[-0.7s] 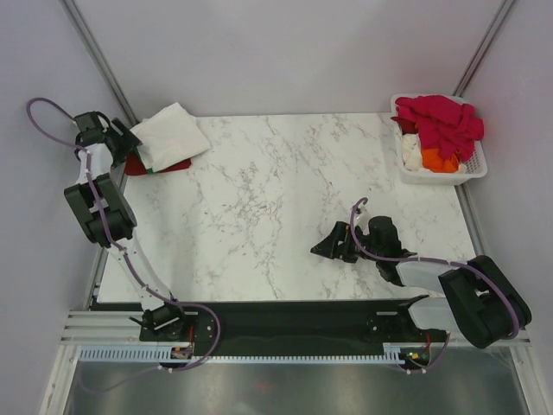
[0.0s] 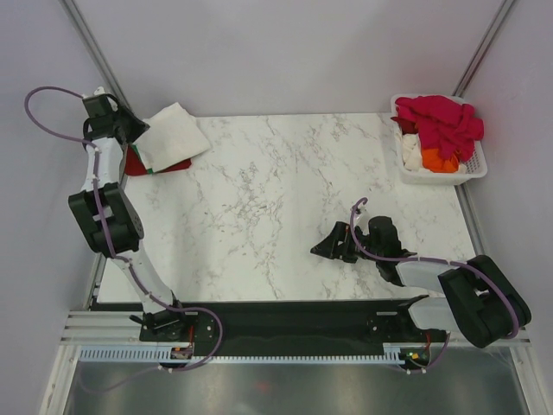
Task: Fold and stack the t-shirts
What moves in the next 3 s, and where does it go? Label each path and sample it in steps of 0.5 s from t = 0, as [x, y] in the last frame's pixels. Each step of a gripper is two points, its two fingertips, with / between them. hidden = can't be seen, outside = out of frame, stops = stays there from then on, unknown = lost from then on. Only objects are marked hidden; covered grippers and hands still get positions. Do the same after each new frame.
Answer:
robot's left gripper: [149, 127]/[149, 127] [156, 158]/[156, 158] [138, 156]/[138, 156] [134, 151]/[134, 151] [201, 130]/[225, 132] [203, 184]/[235, 190] [206, 207]/[233, 215]
robot's right gripper: [311, 250]/[326, 253] [311, 251]/[326, 253] [311, 251]/[326, 253] [311, 251]/[326, 254] [313, 252]/[328, 255] [321, 250]/[337, 252] [324, 250]/[341, 254]

